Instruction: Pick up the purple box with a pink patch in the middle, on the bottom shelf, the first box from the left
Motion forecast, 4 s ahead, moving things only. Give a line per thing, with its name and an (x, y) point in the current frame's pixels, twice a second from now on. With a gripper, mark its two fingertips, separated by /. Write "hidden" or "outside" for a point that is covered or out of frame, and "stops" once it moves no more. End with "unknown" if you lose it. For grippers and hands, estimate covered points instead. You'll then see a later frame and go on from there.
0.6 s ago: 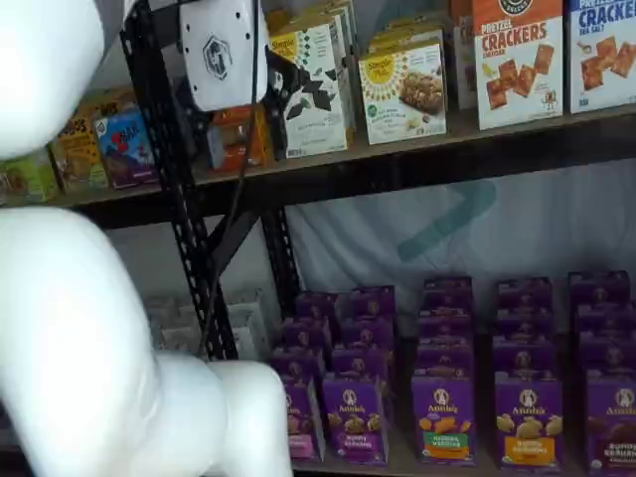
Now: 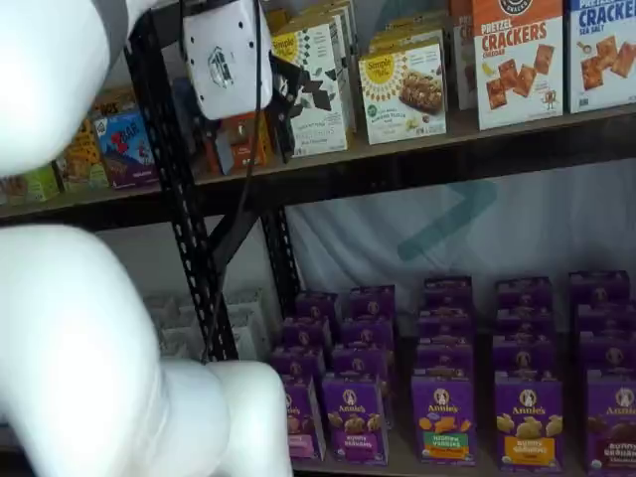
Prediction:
gripper: (228, 161)/(285, 150) (242, 203)/(295, 194) (256, 262)/(305, 257) (264, 316)/(309, 314) (264, 352)/(303, 351) (265, 372)/(301, 371) (266, 381)/(300, 381) (265, 382)/(298, 381) (266, 375)/(298, 373)

